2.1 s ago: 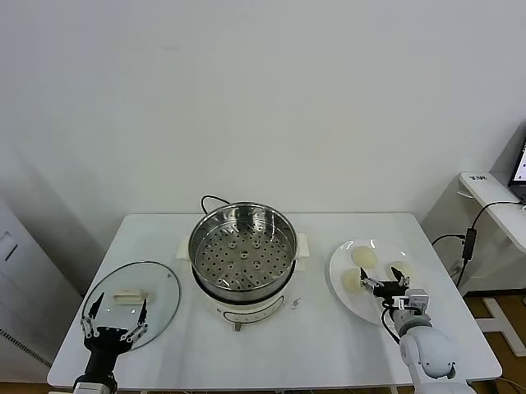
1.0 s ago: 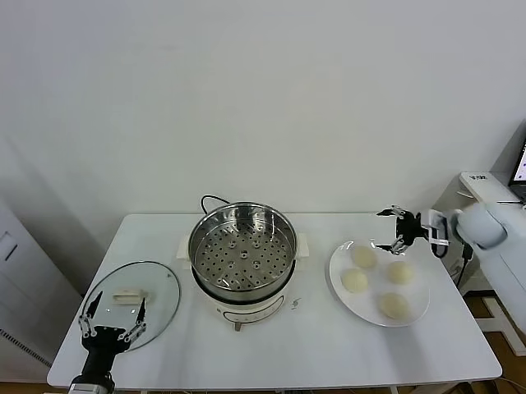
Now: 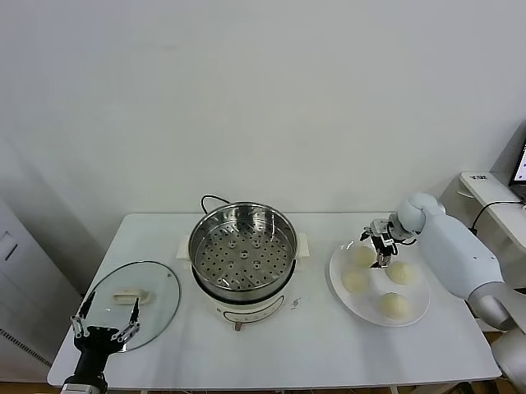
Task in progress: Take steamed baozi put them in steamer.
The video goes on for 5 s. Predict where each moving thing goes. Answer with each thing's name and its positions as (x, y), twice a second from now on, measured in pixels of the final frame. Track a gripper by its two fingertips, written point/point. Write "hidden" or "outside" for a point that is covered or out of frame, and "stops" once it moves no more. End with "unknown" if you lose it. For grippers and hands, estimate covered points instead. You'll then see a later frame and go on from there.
white baozi: (364, 257) (364, 251) (337, 222) (282, 210) (256, 220) (248, 228) (243, 233) stops
robot's left gripper: (95, 297)/(136, 302) (91, 299)/(133, 304) (85, 300)/(127, 304) (83, 302)/(126, 306) (77, 301)/(121, 306) (79, 301)/(123, 305) (82, 300)/(126, 305) (84, 298)/(128, 303) (83, 300)/(127, 306) (80, 303)/(124, 308) (78, 300)/(122, 305)
robot's right gripper: (362, 243)/(370, 266) (363, 245)/(367, 257) (318, 201)/(324, 214) (260, 209)/(272, 218) (240, 232)/(254, 236) (233, 230)/(256, 236) (256, 192)/(276, 216) (334, 219)/(345, 245) (351, 256)/(361, 283) (352, 268)/(361, 290) (354, 271)/(357, 279)

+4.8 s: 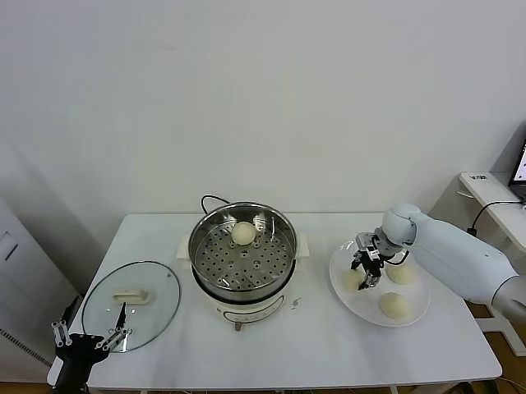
white baozi: (354, 280) (345, 259) (308, 217) (256, 237) (225, 252) (219, 257) stops
white baozi: (394, 305) (394, 305) (394, 305) (394, 305) (394, 305) (394, 305) (394, 305) (394, 305) (394, 305) (394, 305) (384, 297)
robot's left gripper: (79, 301)/(123, 306) (77, 298)/(122, 303) (76, 295)/(121, 299) (73, 295)/(119, 299) (71, 296)/(117, 299) (73, 293)/(119, 297) (76, 289)/(122, 293) (82, 292)/(127, 297) (81, 296)/(125, 301) stops
robot's right gripper: (354, 273)/(359, 286) (340, 245)/(343, 253) (299, 211)/(302, 222) (246, 236)/(247, 247) (221, 253)/(221, 265) (226, 231)/(226, 258) (310, 199)/(315, 227) (370, 251)/(381, 279) (382, 282)/(396, 309) (387, 293)/(399, 316) (384, 290)/(390, 300)

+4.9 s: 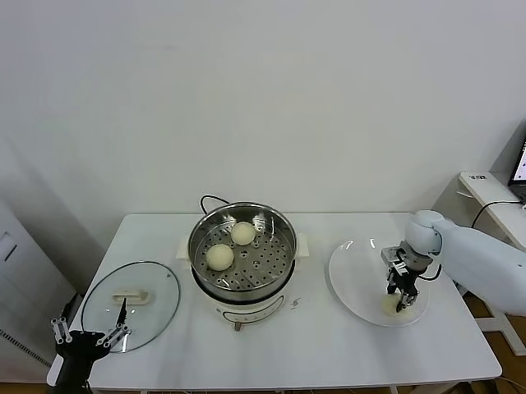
white baozi: (395, 305) (338, 263) (280, 221) (255, 260) (253, 276) stops
white baozi: hidden hidden (399, 273) (399, 273) (399, 273) (399, 273) (399, 273) (399, 273) (400, 273) (377, 253) (337, 222)
robot's left gripper: (79, 297)/(124, 302) (78, 296)/(123, 301) (72, 295)/(119, 299) (71, 294)/(118, 298) (72, 293)/(119, 297) (71, 292)/(118, 296) (76, 287)/(122, 291) (79, 288)/(125, 294) (77, 291)/(123, 296) stops
robot's right gripper: (389, 295)/(395, 306) (344, 237)/(350, 247) (268, 224)/(278, 232) (250, 264)/(263, 265) (243, 278)/(264, 276) (246, 232)/(278, 244) (348, 205)/(365, 229) (391, 245)/(403, 271) (394, 257)/(404, 283) (399, 263)/(405, 278) (359, 217)/(362, 230)

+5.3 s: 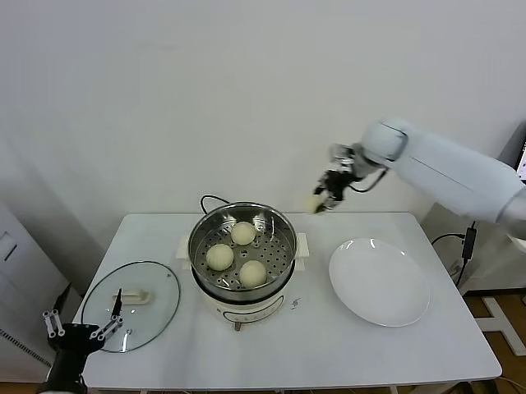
white baozi: (314, 203) (298, 219) (283, 234) (270, 247) stops
robot's left gripper: (72, 289)/(119, 293) (68, 293)/(115, 296) (64, 296)/(112, 298) (62, 295)/(110, 298) (66, 288)/(114, 291) (70, 282)/(117, 287) (72, 283)/(116, 292) (82, 295)/(109, 312) (108, 293)/(119, 312) (117, 283)/(124, 302) (121, 277)/(126, 291)
robot's right gripper: (308, 200)/(310, 213) (273, 225)/(276, 239) (273, 236)/(277, 254) (269, 219)/(273, 247) (280, 153)/(263, 175) (350, 191)/(323, 196) (393, 263)/(363, 263) (412, 299)/(380, 298) (423, 316)/(389, 315) (428, 322)/(393, 321) (431, 327)/(395, 325)

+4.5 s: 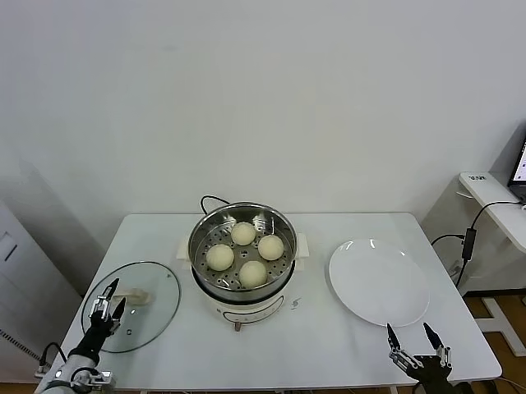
glass lid with cream handle: (131, 306) (123, 302) (115, 297) (111, 277) (138, 251) (199, 248) (236, 244) (242, 245) stops
robot's left gripper: (117, 283)/(124, 302) (121, 277)/(126, 291) (124, 283)/(125, 285) (94, 256)/(95, 258) (126, 223)/(127, 225) (188, 223)/(188, 225) (231, 218)/(232, 219) (235, 219)/(235, 220) (232, 220)/(233, 223) (221, 222)/(230, 240) (190, 216)/(217, 238)
robot's right gripper: (428, 322)/(393, 321) (431, 327)/(395, 325) (428, 327)/(393, 326) (424, 316)/(389, 316) (435, 316)/(400, 318) (443, 323)/(408, 324) (449, 330)/(413, 330) (451, 333)/(415, 333) (449, 327)/(414, 328) (439, 313)/(404, 315) (419, 275)/(386, 276)

